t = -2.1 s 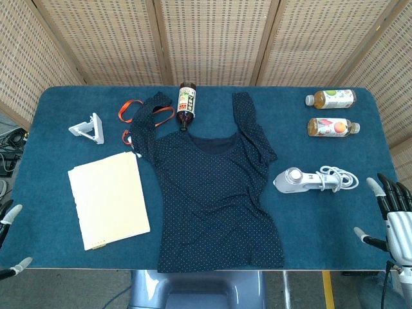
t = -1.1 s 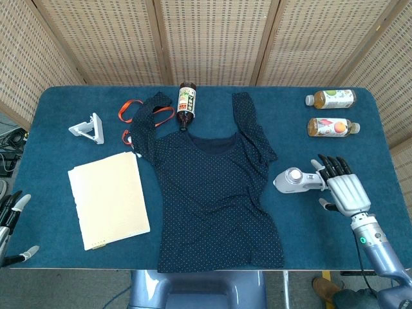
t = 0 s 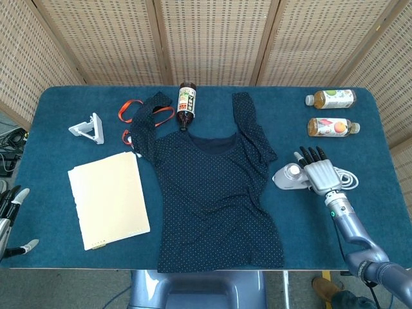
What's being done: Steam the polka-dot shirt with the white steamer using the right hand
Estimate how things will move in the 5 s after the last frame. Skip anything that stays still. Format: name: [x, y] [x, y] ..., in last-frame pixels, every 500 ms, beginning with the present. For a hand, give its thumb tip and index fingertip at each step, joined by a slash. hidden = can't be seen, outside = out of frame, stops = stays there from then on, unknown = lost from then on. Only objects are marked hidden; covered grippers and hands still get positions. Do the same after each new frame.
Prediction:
white handheld steamer: [312, 178] [312, 174] [316, 172] [317, 170] [316, 167] [315, 156] [268, 147] [227, 163] [204, 181] [214, 177] [243, 167]
left robot hand: [38, 240]/[29, 189] [39, 240]/[30, 189] [39, 240]/[30, 189] [40, 241]/[31, 190] [40, 241]/[31, 190] [41, 239]/[32, 189] [37, 238]/[27, 187] [35, 237]/[23, 186] [33, 235]/[20, 185] [35, 235]/[23, 185] [39, 237]/[30, 186]
right robot hand: [306, 184]/[295, 153] [307, 179]/[297, 147] [311, 177]/[304, 148] [313, 175]/[307, 147] [312, 171]/[309, 150] [313, 160]/[309, 140] [269, 151]/[259, 132] [226, 167]/[216, 151] [199, 187]/[191, 173] [213, 184]/[205, 169] [242, 174]/[236, 160]

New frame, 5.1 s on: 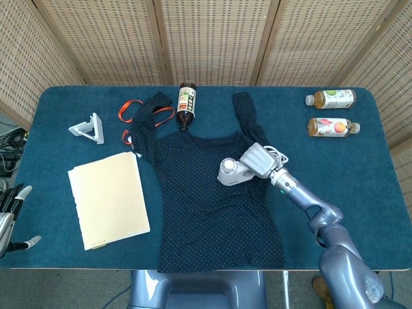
white handheld steamer: [249, 165] [243, 170] [224, 182] [234, 179] [249, 174] [250, 175] [234, 188] [237, 191] [254, 186] [258, 187] [244, 200]
right robot hand: [248, 173]/[243, 158] [243, 176]/[236, 162] [220, 190]/[213, 174] [232, 187]/[225, 171] [248, 181]/[243, 166] [248, 183]/[243, 168] [229, 197]/[223, 180] [235, 200]/[228, 184] [252, 194]/[246, 179] [256, 196]/[250, 180] [240, 210]/[232, 193]

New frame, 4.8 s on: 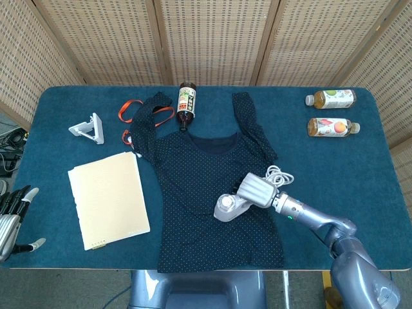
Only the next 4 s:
white handheld steamer: [249, 194] [236, 208] [256, 199] [276, 193] [282, 178] [297, 154] [311, 149] [311, 156] [310, 159]
right robot hand: [245, 204]/[238, 187] [232, 219]/[223, 203] [256, 208]/[247, 192] [277, 200]/[269, 184] [284, 186]/[276, 168] [299, 160]/[292, 141] [308, 154]/[304, 131] [306, 158]/[301, 125] [298, 167]/[291, 128]

